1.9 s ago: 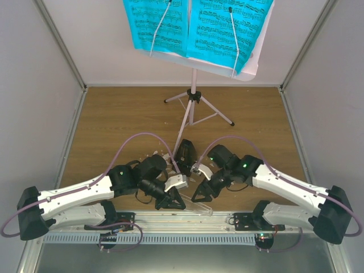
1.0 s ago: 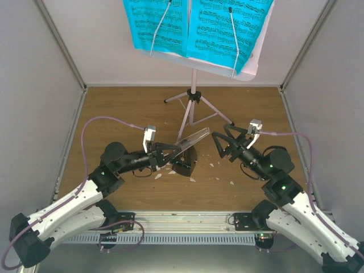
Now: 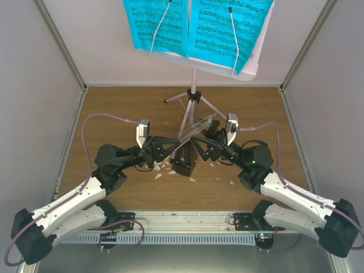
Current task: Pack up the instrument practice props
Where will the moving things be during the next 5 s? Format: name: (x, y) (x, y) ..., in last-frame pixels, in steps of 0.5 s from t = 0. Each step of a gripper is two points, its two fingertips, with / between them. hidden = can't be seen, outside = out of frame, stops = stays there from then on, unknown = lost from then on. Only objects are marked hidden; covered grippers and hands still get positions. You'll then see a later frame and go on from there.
clear plastic metronome cover: (191, 133) (191, 132) (192, 131) (196, 129) (206, 137) (207, 142) (206, 143) (205, 143) (209, 143) (213, 145) (210, 156)
black metronome: (185, 158) (185, 158) (185, 158) (185, 158) (185, 158) (185, 158) (185, 158) (185, 158) (190, 160) (194, 162) (194, 162)
robot's left gripper: (179, 141)/(179, 142) (178, 141)/(178, 142) (178, 141)/(178, 141) (176, 137)/(176, 150) (170, 154)/(180, 163) (169, 164)/(179, 171) (170, 163)/(181, 172) (172, 161)/(183, 170) (177, 163)/(187, 173) (187, 172)/(196, 183) (164, 141)/(177, 151)
robot's right gripper: (192, 137)/(195, 121) (191, 133)/(193, 121) (192, 130)/(193, 119) (190, 128)/(196, 119) (202, 135)/(213, 129) (202, 140)/(213, 134) (200, 141)/(211, 135) (200, 141)/(211, 134) (204, 140)/(215, 134) (207, 142)/(219, 135) (200, 159)/(211, 152)

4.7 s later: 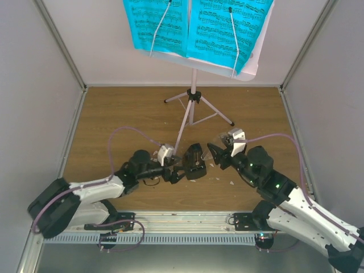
clear plastic metronome cover: (216, 146) (205, 164) (201, 165) (200, 162) (199, 160) (199, 160) (199, 160) (199, 163) (198, 163) (198, 161) (198, 159)
robot's left gripper: (181, 159)/(190, 170) (157, 139)/(173, 149) (149, 148)/(166, 157) stops
robot's right gripper: (208, 144)/(220, 138) (196, 165)/(207, 158) (194, 162)/(206, 155) (193, 159)/(205, 152) (190, 159)/(202, 151) (191, 159)/(202, 152) (190, 160)/(202, 152) (191, 161)/(203, 153) (190, 161)/(202, 154) (191, 160)/(203, 153) (191, 157)/(202, 150)

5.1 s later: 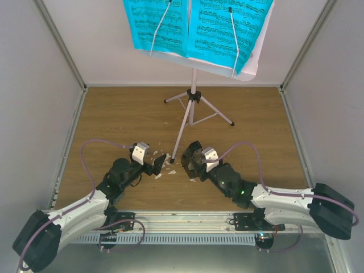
robot's left gripper: (148, 145)/(165, 155) (149, 145)/(165, 155) (148, 145)/(165, 155) (148, 145)/(165, 155) (148, 145)/(165, 155) (148, 145)/(165, 155) (148, 145)/(165, 155) (148, 145)/(165, 155) (149, 145)/(166, 155) (161, 126)/(176, 138) (182, 134)/(196, 146)
robot's right gripper: (191, 157)/(202, 150) (194, 156)/(205, 148) (192, 160)/(203, 151) (192, 160)/(203, 151) (193, 159)/(203, 150) (191, 157)/(201, 148) (190, 158)/(202, 147) (188, 158)/(202, 146) (192, 158)/(209, 144) (208, 140)/(229, 134) (228, 138)/(247, 142)

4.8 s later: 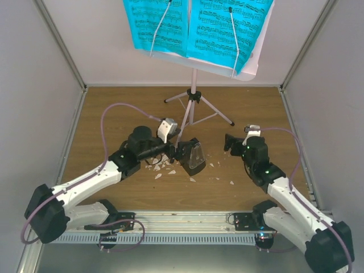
robot's left gripper: (180, 130)/(193, 143) (189, 133)/(202, 146) (193, 135)/(207, 151) (194, 138)/(203, 147) (195, 138)/(202, 146) (179, 131)/(194, 146) (159, 148)/(173, 157) (161, 151)/(173, 159) (169, 162)/(181, 176) (175, 166)/(188, 183) (179, 162)/(192, 179)
robot's right gripper: (226, 135)/(246, 137) (224, 140)/(242, 143) (223, 140)/(241, 143) (223, 141)/(241, 144) (223, 141)/(241, 144) (222, 126)/(240, 126) (189, 136)/(207, 129) (184, 150)/(198, 141) (186, 148)/(197, 141) stops

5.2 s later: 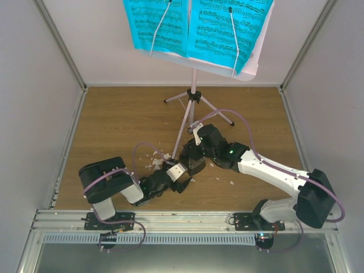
clear plastic metronome cover: (197, 156) (197, 155) (197, 155) (197, 155) (198, 154) (199, 153) (222, 145) (255, 143) stops
black metronome: (192, 157) (193, 157) (193, 157) (193, 156) (194, 156) (196, 155) (220, 149) (253, 145) stops
robot's left gripper: (178, 161)/(192, 177) (178, 161)/(191, 176) (180, 161)/(192, 174) (183, 162)/(192, 172) (184, 163)/(191, 171) (180, 156)/(194, 169) (156, 136)/(174, 145) (148, 130)/(166, 137) (173, 114)/(184, 121) (184, 105)/(191, 109) (179, 109)/(188, 113)
robot's right gripper: (184, 147)/(195, 140) (183, 146)/(195, 140) (184, 146)/(195, 140) (184, 146)/(195, 139) (184, 146)/(195, 140) (189, 144)/(200, 140) (217, 135)/(229, 135) (256, 130)/(267, 134) (253, 124)/(275, 131) (245, 119)/(266, 123) (244, 117)/(265, 120)

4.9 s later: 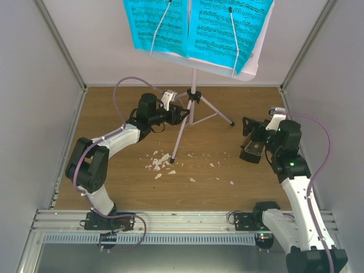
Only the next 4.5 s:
blue music sheet: (227, 30) (227, 30) (227, 30) (227, 30) (228, 30) (229, 30) (265, 29) (313, 29) (296, 70) (272, 93)
robot's left gripper: (182, 108)/(189, 112) (153, 94)/(166, 99) (168, 67)/(178, 76) (217, 48)/(225, 55) (238, 44)/(245, 49) (242, 45)/(244, 46) (244, 46)/(244, 46) (241, 44)/(244, 47) (222, 60)/(234, 73) (182, 90)/(195, 108)
robot's right gripper: (244, 118)/(265, 121) (264, 85)/(285, 84) (258, 53)/(268, 49) (252, 47)/(258, 45) (252, 39)/(257, 37) (256, 32)/(259, 32) (269, 25)/(270, 25) (362, 35)/(362, 35) (324, 65)/(324, 65) (291, 85)/(291, 85)

